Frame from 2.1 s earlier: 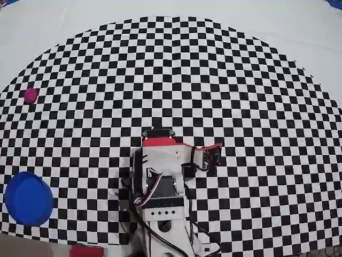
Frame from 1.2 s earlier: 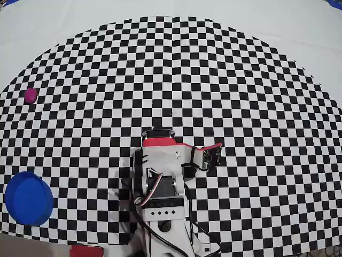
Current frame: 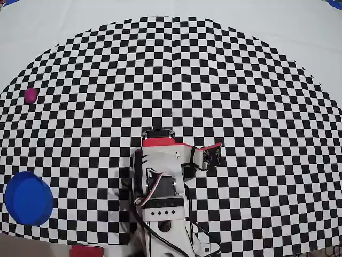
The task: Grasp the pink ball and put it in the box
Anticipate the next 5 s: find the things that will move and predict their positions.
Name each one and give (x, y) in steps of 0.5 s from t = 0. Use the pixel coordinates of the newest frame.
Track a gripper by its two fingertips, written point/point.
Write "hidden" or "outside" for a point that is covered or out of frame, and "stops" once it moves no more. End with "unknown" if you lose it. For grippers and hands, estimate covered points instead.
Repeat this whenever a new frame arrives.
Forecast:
gripper: (161, 114)/(161, 114) (161, 114)/(161, 114) (161, 114)/(161, 114) (161, 98)/(161, 98) (168, 76)/(147, 74) (167, 69)/(138, 73) (167, 69)/(138, 73) (158, 67)/(129, 73) (131, 71)/(103, 81) (111, 76)/(84, 89) (89, 87)/(64, 103)

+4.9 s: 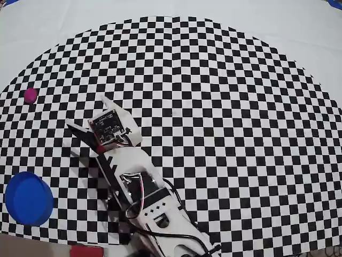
gripper: (92, 85)/(67, 101) (74, 95)/(51, 114) (69, 100)/(48, 119) (64, 94)/(44, 113) (60, 89)/(40, 107) (53, 83)/(34, 100) (45, 82)/(28, 98) (39, 83)/(24, 99) (37, 81)/(22, 97) (39, 76)/(24, 91) (39, 73)/(24, 87)

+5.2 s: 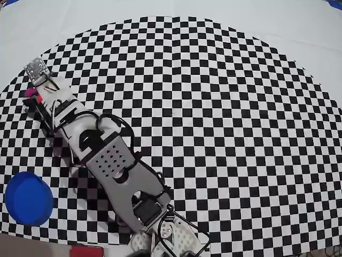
gripper: (38, 70)/(23, 84) (37, 70)/(22, 84) (37, 70)/(22, 84) (31, 74)/(18, 88) (32, 73)/(19, 87) (32, 73)/(18, 87) (31, 74)/(17, 88) stops

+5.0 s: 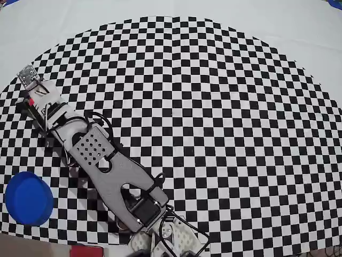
pink ball: (31, 95) (31, 95) (31, 95) (31, 95) (31, 95) (31, 94) (28, 90) (25, 86) (24, 84) (24, 81) (24, 79)
gripper: (30, 76)/(17, 90) (30, 76)/(17, 90) (30, 77)/(17, 90) (30, 76)/(24, 82) (30, 76)/(24, 82) (31, 77)/(25, 83) (28, 72)/(22, 78) (26, 67)/(20, 73) (24, 64)/(19, 70) (24, 62)/(18, 68) (25, 58)/(19, 64)

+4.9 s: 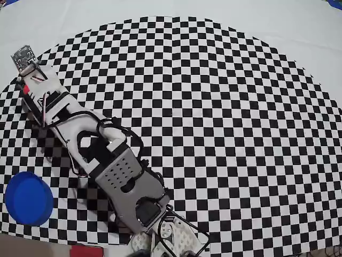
pink ball: (24, 79) (25, 78) (27, 77) (32, 80) (32, 88) (23, 102) (15, 119) (8, 137) (3, 157) (6, 167) (13, 175)
gripper: (25, 58)/(19, 65) (27, 55)/(20, 62) (29, 53)/(22, 60) (32, 55)/(24, 62) (31, 65)/(23, 72) (19, 81)/(13, 89) (9, 97)/(4, 106) (0, 117)/outside outside outside (2, 156)/outside

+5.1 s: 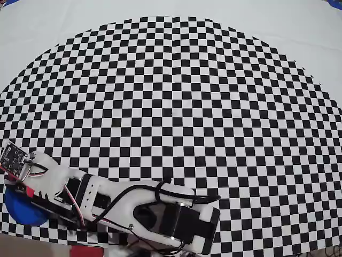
gripper: (2, 157)/outside (3, 163)/(1, 172) (7, 168)/(5, 178) (10, 171)/(8, 181) (11, 176)/(9, 185) (10, 176)/(8, 186) (6, 176)/(5, 185) (6, 176)/(5, 185) stops

